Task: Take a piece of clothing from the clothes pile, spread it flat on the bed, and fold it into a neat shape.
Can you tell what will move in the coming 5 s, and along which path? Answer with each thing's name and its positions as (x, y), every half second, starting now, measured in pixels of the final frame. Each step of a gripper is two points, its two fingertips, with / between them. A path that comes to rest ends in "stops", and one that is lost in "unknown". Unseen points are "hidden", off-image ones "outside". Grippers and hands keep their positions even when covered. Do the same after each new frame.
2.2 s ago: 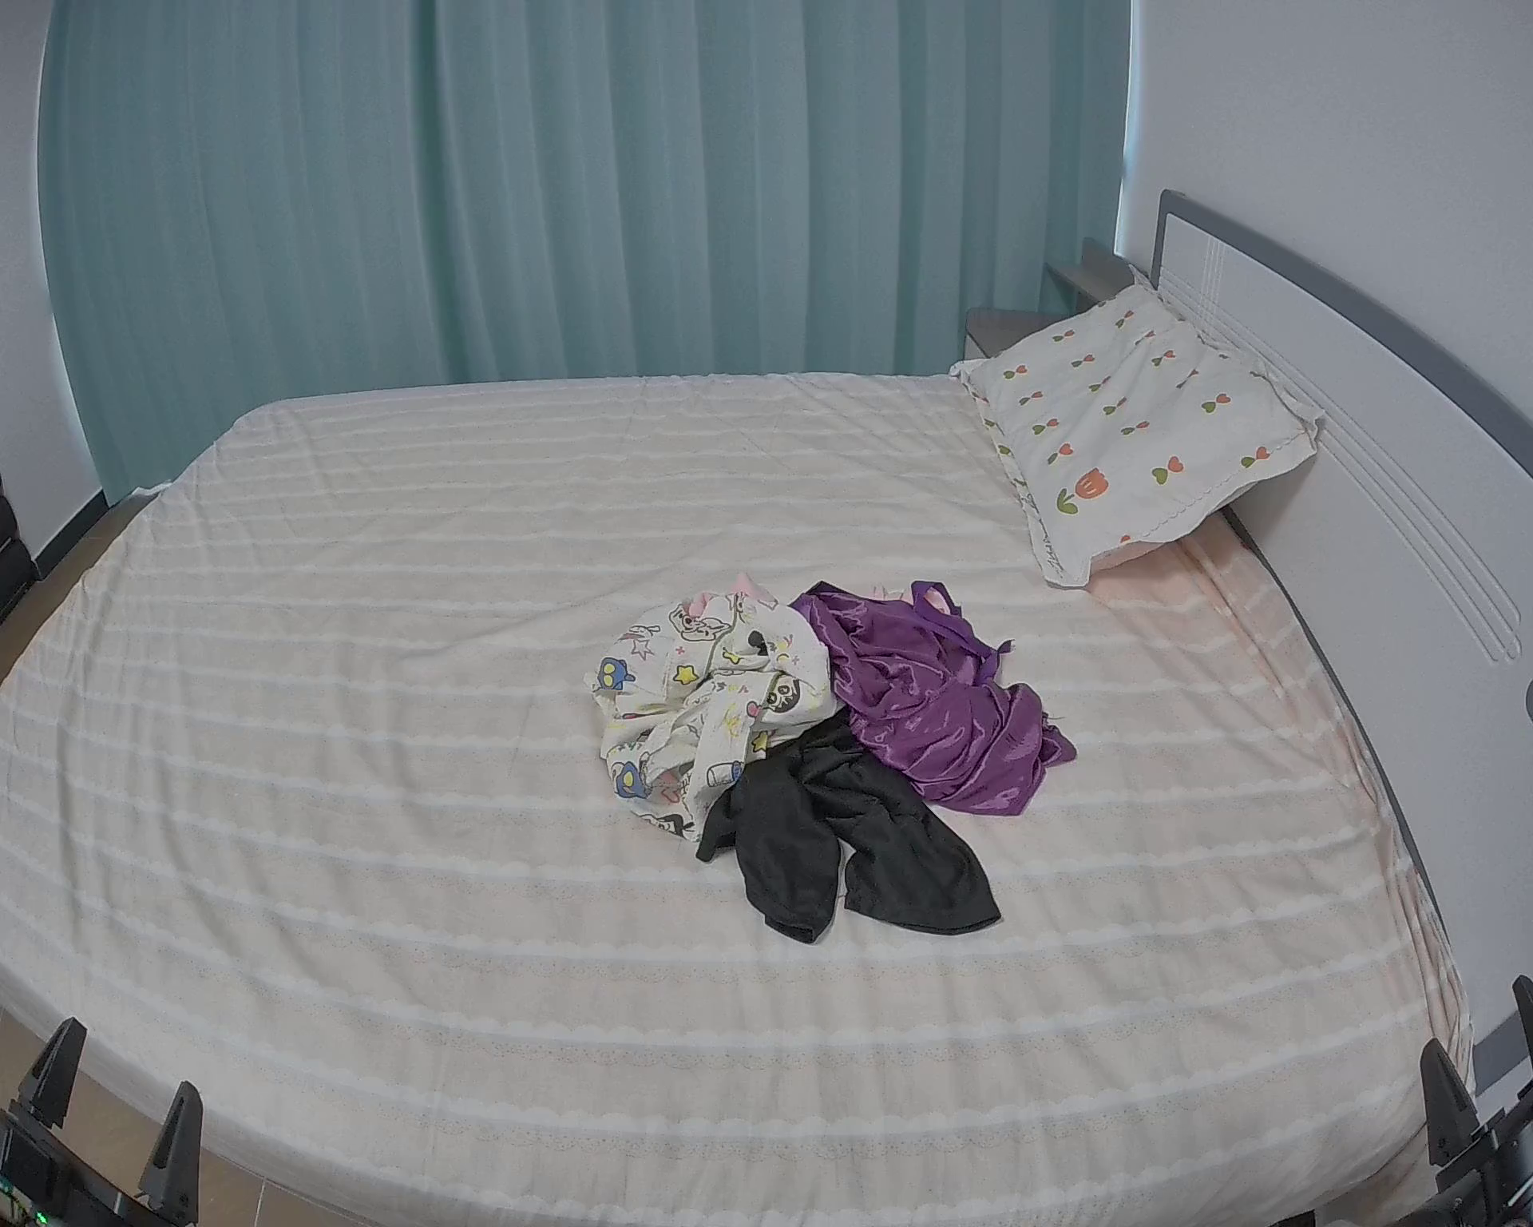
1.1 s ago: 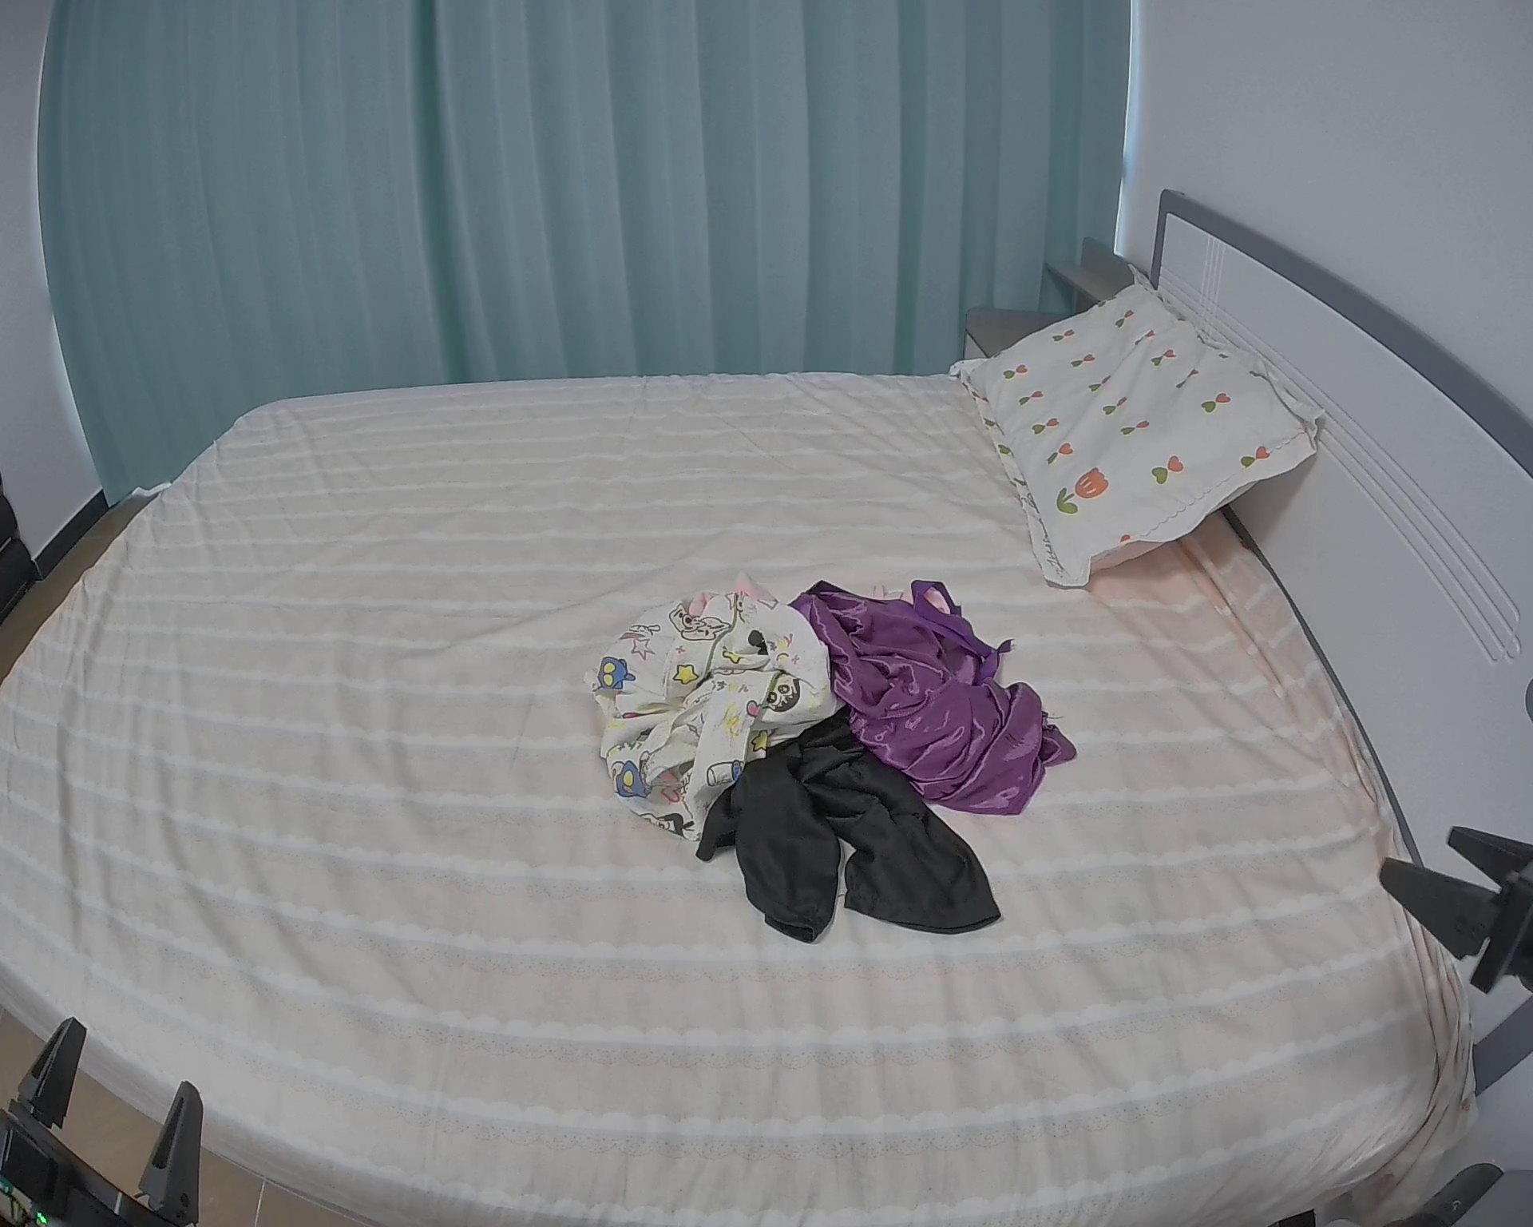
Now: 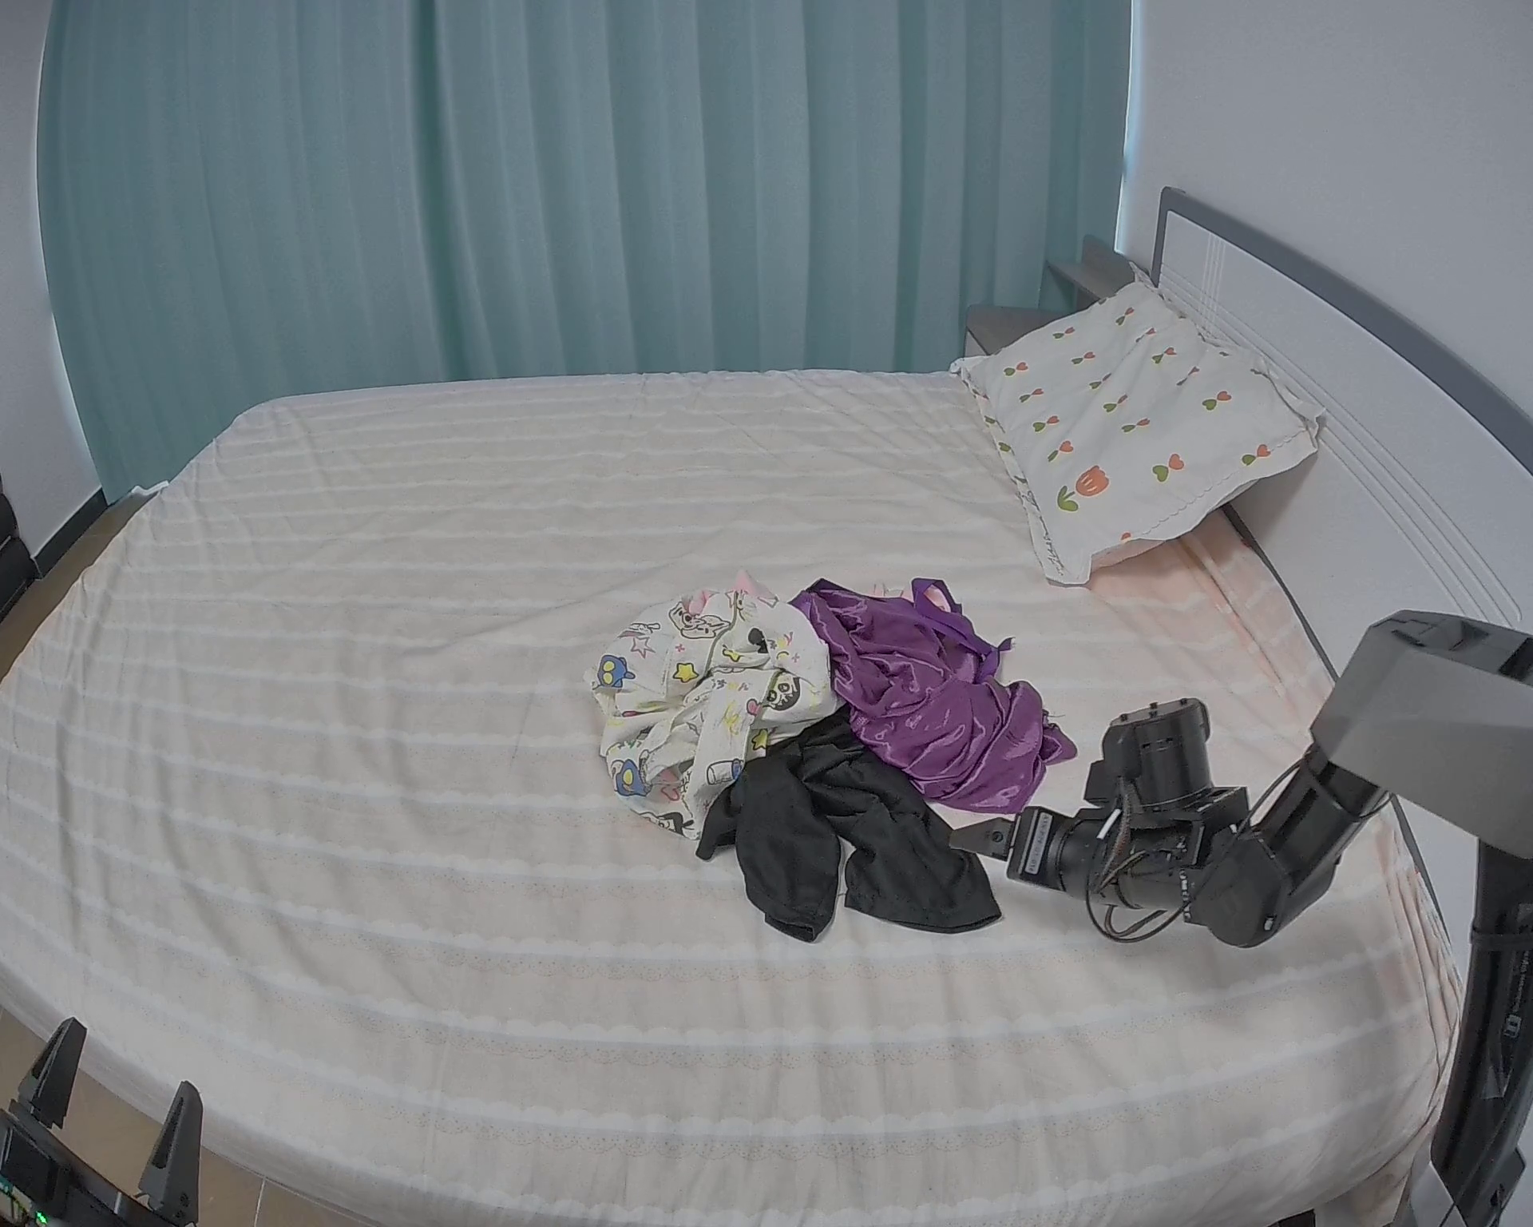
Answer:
black T-shirt: (843, 829) (843, 829) (843, 829) (838, 827) (845, 828) (879, 841) (905, 844) (917, 841) (929, 838) (966, 825) (959, 845)
robot's left gripper: (78, 1023)/(187, 1084) (79, 1024)/(187, 1084) (78, 1023)/(187, 1084) (79, 1023)/(187, 1084) (36, 979)/(129, 1046) (163, 929)/(257, 1037) (449, 889)/(575, 984) (684, 842)/(833, 885) (745, 813)/(886, 826) (672, 801)/(799, 788) (669, 835)/(726, 824)
robot's right gripper: (959, 834)/(1045, 863) (902, 847)/(988, 872) (874, 871)/(961, 886) (912, 880)/(917, 881) (921, 835)/(926, 837) (977, 726)/(980, 729) (1033, 715)/(1033, 717) (1013, 753)/(1013, 754) (1023, 715)/(1022, 717) (1176, 591)/(1170, 594) (1170, 593)/(1165, 596)

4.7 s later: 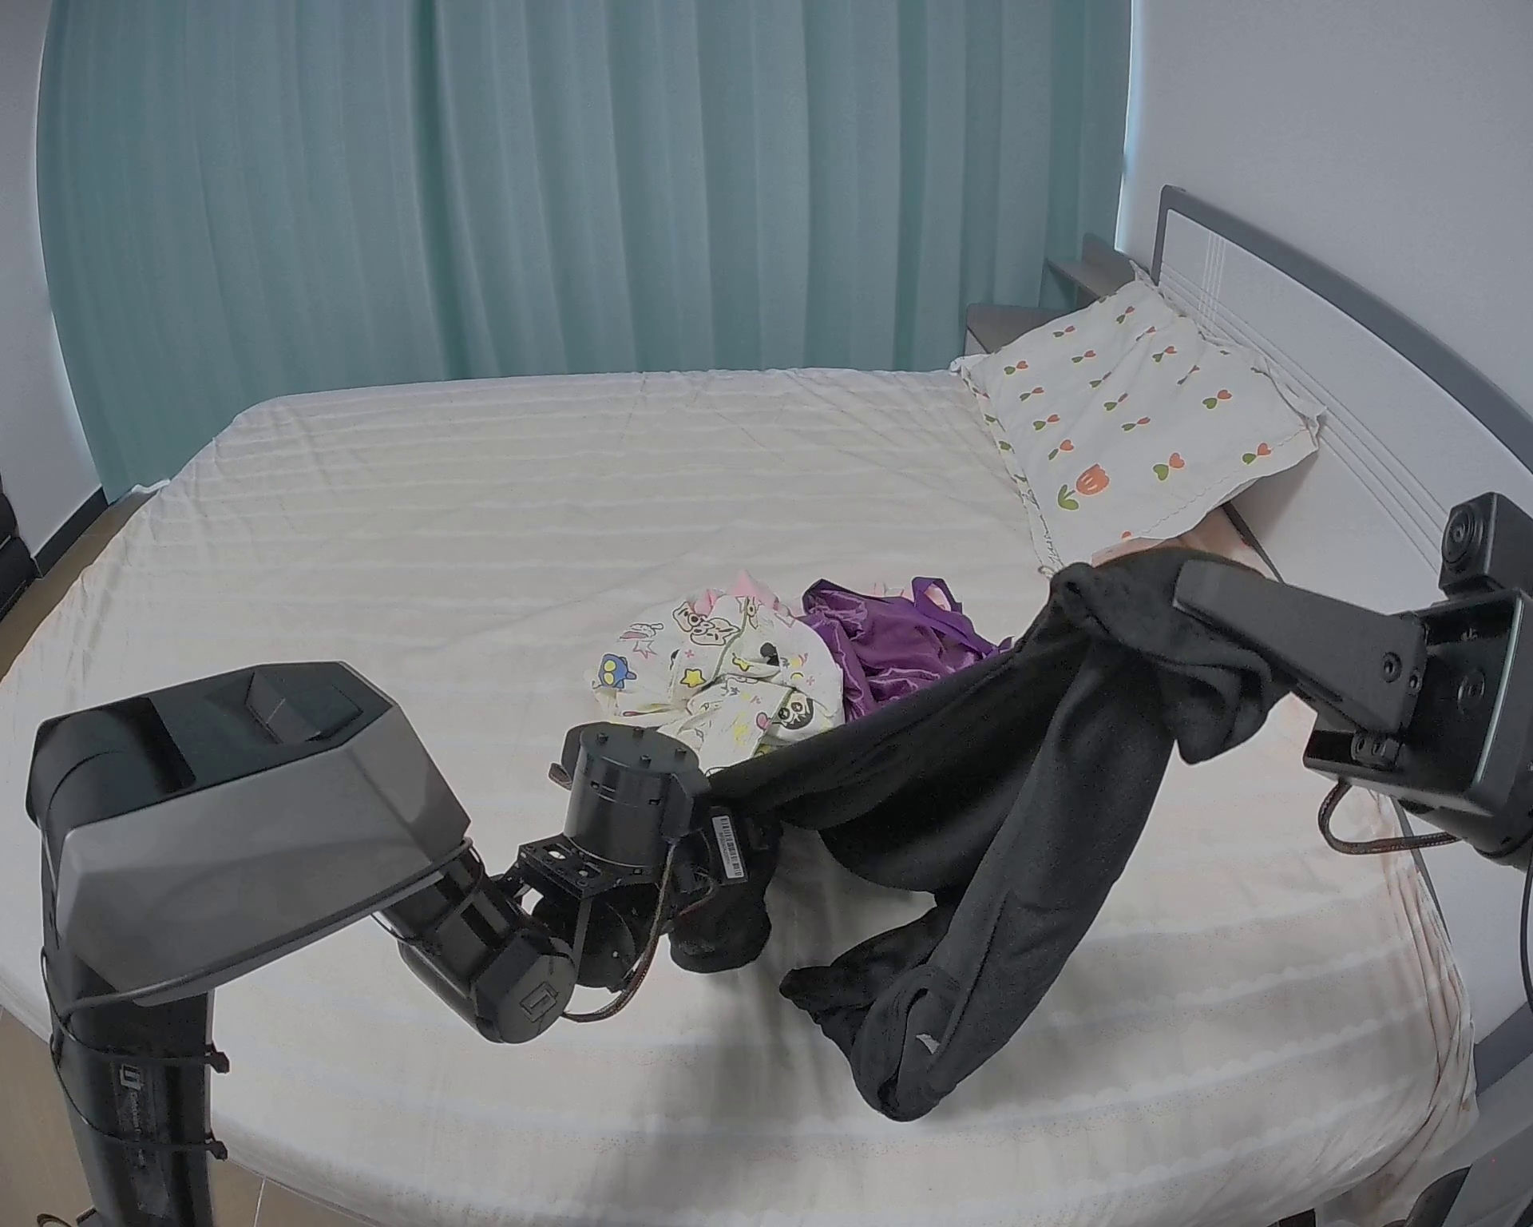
black T-shirt: (987, 817) (941, 863) (899, 811) (853, 893) (845, 905) (847, 888) (842, 880) (833, 878) stops
robot's left gripper: (639, 817)/(759, 797) (702, 807)/(711, 804) (731, 712)/(742, 707) (646, 801)/(656, 796) (619, 869)/(628, 865) (596, 875)/(604, 870) (576, 840)/(583, 834) (560, 816)/(567, 810) (551, 801)/(558, 794) (538, 786)/(544, 779) (538, 786)/(545, 779)
robot's right gripper: (1192, 567)/(1186, 571) (1103, 644)/(1101, 647) (1030, 519)/(1031, 523) (1018, 658)/(1020, 661) (1050, 724)/(1051, 728) (1076, 713)/(1077, 717) (1073, 720)/(1073, 724) (1073, 719)/(1074, 723) (1075, 713)/(1075, 717) (1069, 716)/(1070, 719) (1062, 721)/(1062, 724)

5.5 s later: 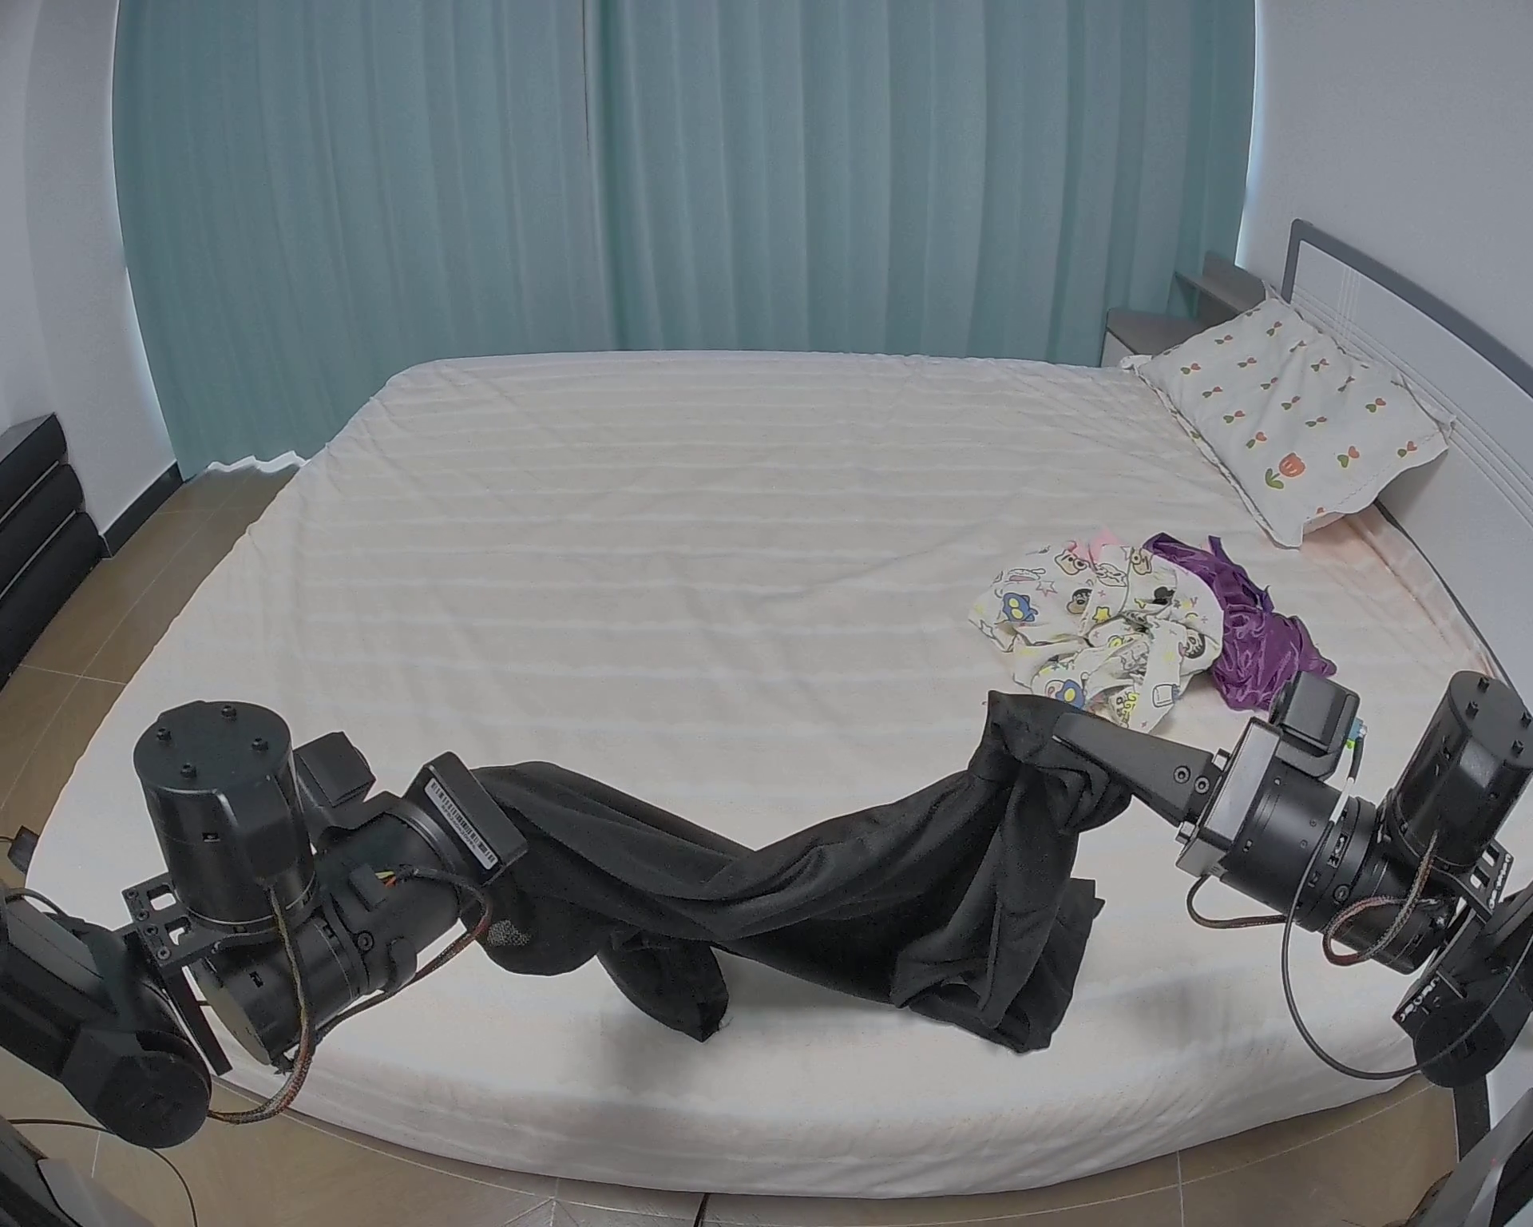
black T-shirt: (829, 880) (831, 894) (843, 894) (865, 845) (887, 796) (862, 776) (847, 841) (835, 891) (826, 915) (813, 912) (805, 911)
robot's left gripper: (540, 784)/(546, 777) (559, 802)/(566, 795) (552, 818)/(559, 812) (489, 744)/(494, 735) (543, 724)/(550, 716) (576, 713)/(583, 705) (599, 721)/(606, 714) (604, 762)/(648, 717) (545, 761)/(625, 696) (514, 697)/(601, 644) (503, 704)/(589, 649)
robot's right gripper: (1066, 722)/(1067, 726) (1075, 753)/(1076, 756) (1168, 800)/(1166, 802) (1391, 563)/(1382, 569) (1222, 386)/(1220, 393) (1106, 405)/(1106, 411) (1056, 433)/(1057, 439) (1010, 512)/(1020, 540) (996, 564)/(1039, 632) (1028, 575)/(1079, 639) (1059, 599)/(1113, 660)

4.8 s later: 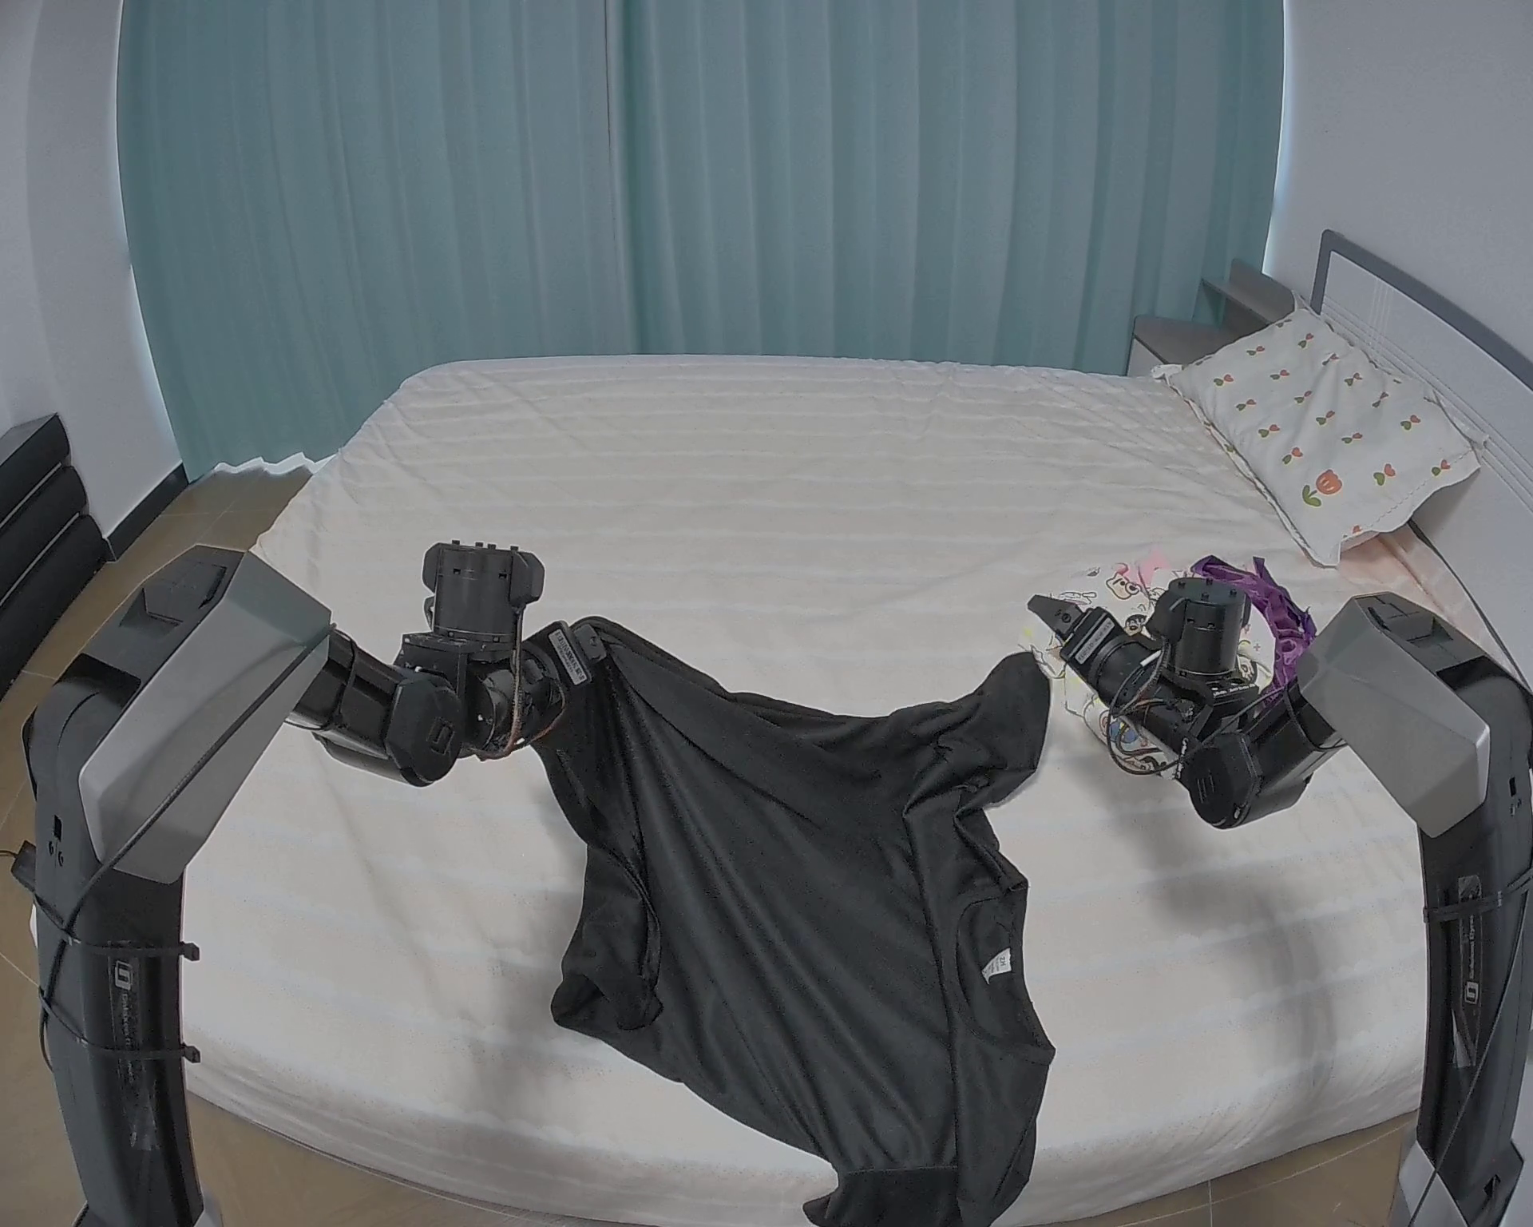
black T-shirt: (805, 911) (806, 912) (807, 913) (813, 933) (820, 933) (835, 927) (841, 926) (840, 930) (831, 933) (811, 942) (807, 944)
robot's left gripper: (504, 697)/(592, 645) (500, 716)/(579, 653) (524, 775)/(601, 697) (486, 800)/(577, 749) (476, 830)/(569, 780) (470, 902)/(564, 857) (509, 938)/(612, 906) (545, 959)/(637, 942) (505, 1002)/(514, 1000) (443, 1056)/(453, 1054) (469, 1046)/(478, 1043)
robot's right gripper: (1041, 603)/(1095, 664) (1057, 641)/(1111, 700) (1042, 709)/(1098, 765) (995, 781)/(1060, 822) (1011, 817)/(1016, 819) (1076, 715)/(1079, 716) (1058, 683)/(1106, 709) (1060, 721)/(1124, 756) (1060, 792)/(1126, 825) (1029, 886)/(1101, 911) (1041, 854)/(1111, 881)

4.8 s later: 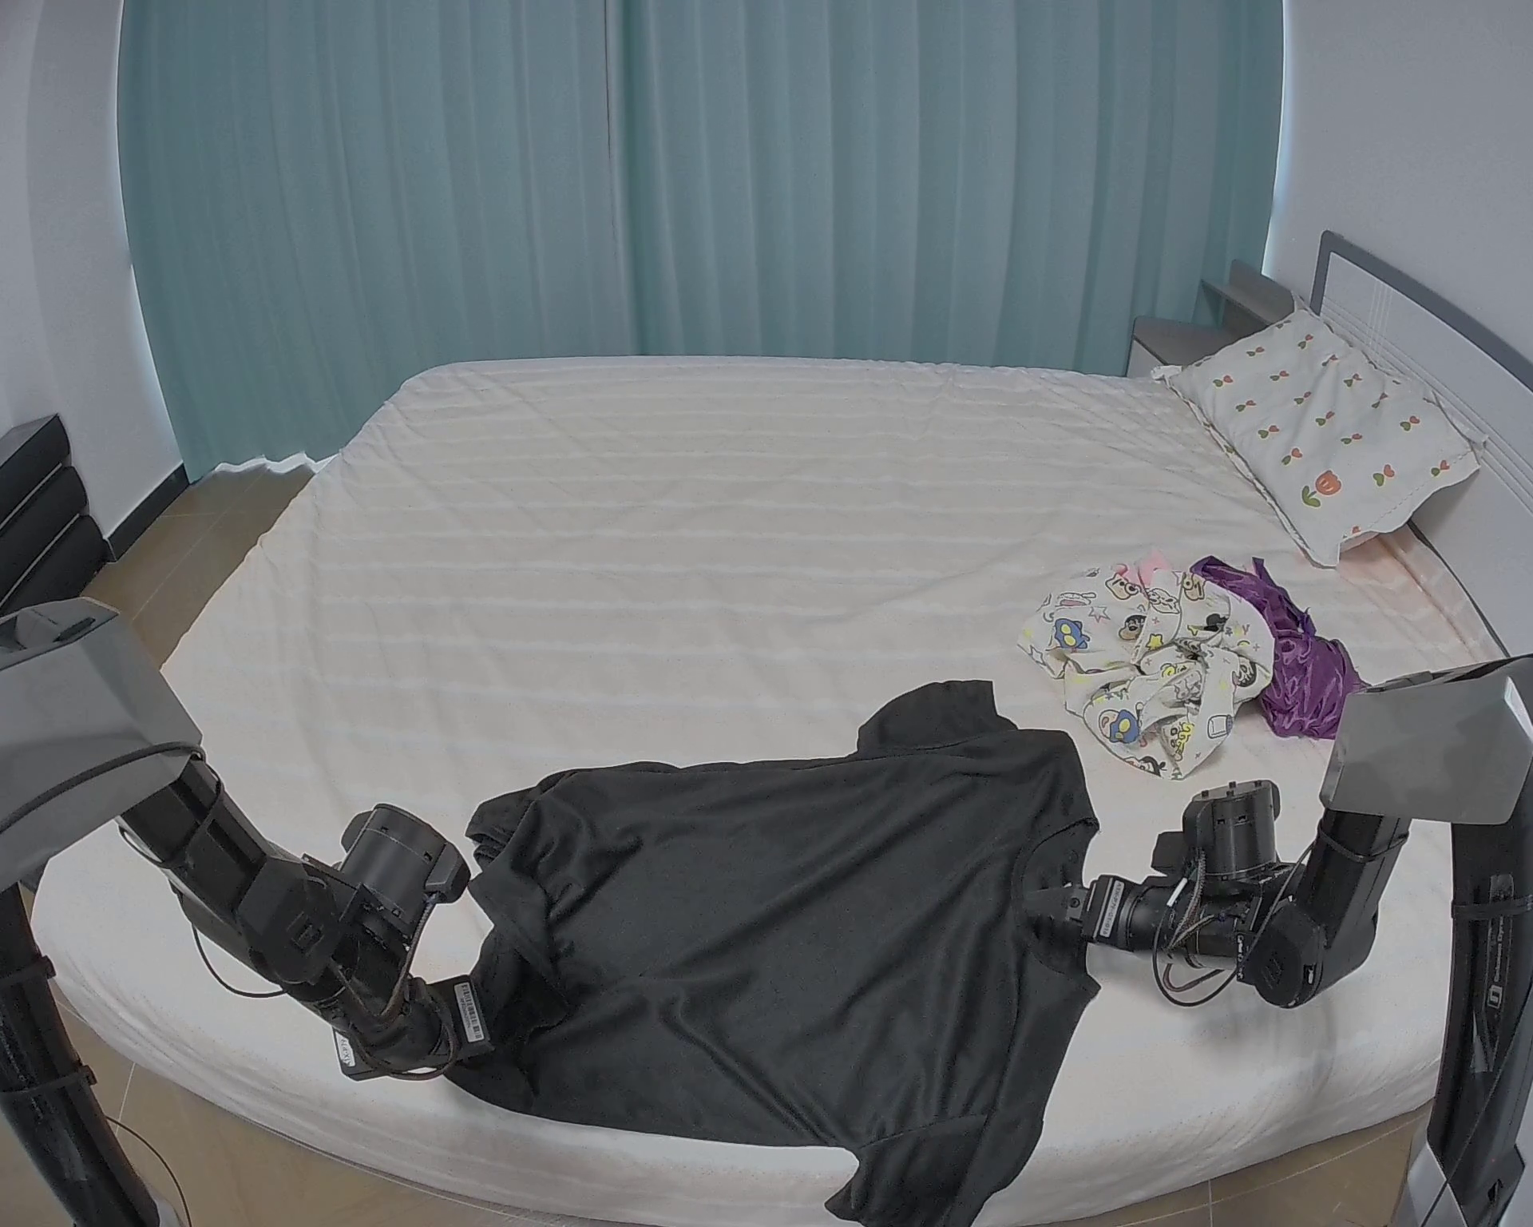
robot's left gripper: (450, 1063)/(459, 1061) (474, 1037)/(483, 1034) (470, 1043)/(479, 1040) (466, 1059)/(474, 1055) (458, 1084)/(467, 1082) (432, 1147)/(471, 1144) (408, 1059)/(517, 1022) (443, 915)/(533, 859) (458, 878)/(515, 835) (473, 786)/(477, 782) (463, 705)/(469, 700)
robot's right gripper: (1030, 899)/(1103, 923) (1078, 787)/(1145, 823) (1061, 910)/(1138, 922) (1033, 990)/(1093, 991) (1132, 968)/(1138, 968) (1147, 933)/(1155, 933) (1110, 895)/(1185, 912) (1105, 857)/(1169, 903) (1097, 862)/(1159, 908) stops

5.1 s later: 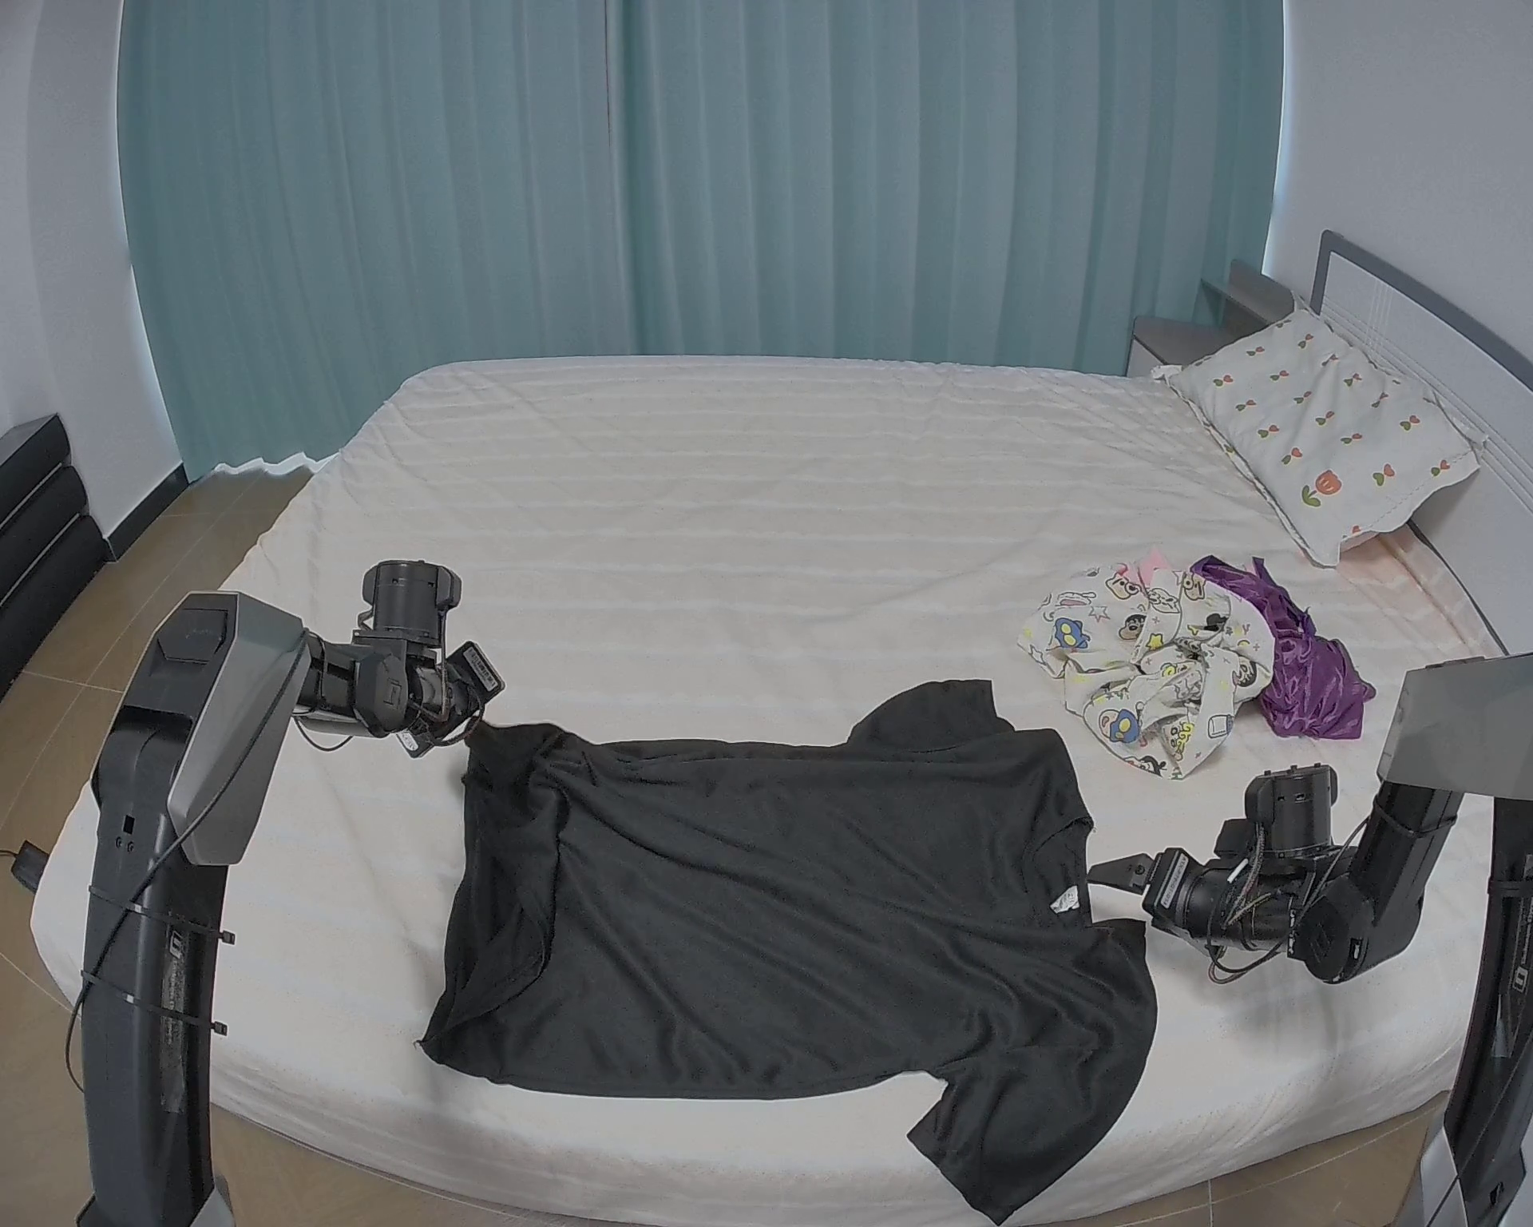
robot's left gripper: (458, 712)/(480, 695) (438, 768)/(504, 706) (468, 862)/(549, 804) (518, 883)/(611, 834) (501, 924)/(602, 894) (527, 913)/(538, 910) (457, 896)/(463, 894) (402, 888)/(406, 885) (350, 905)/(416, 842) (337, 941)/(396, 868) (372, 997)/(431, 920)
robot's right gripper: (1092, 872)/(1154, 918) (1092, 880)/(1154, 925) (1090, 877)/(1152, 920) (1083, 886)/(1146, 928) (1081, 889)/(1144, 931) (1082, 890)/(1145, 931) (1082, 890)/(1145, 933) (1082, 891)/(1145, 933) (1082, 898)/(1146, 939) (1089, 894)/(1152, 935) (1091, 907)/(1154, 947)

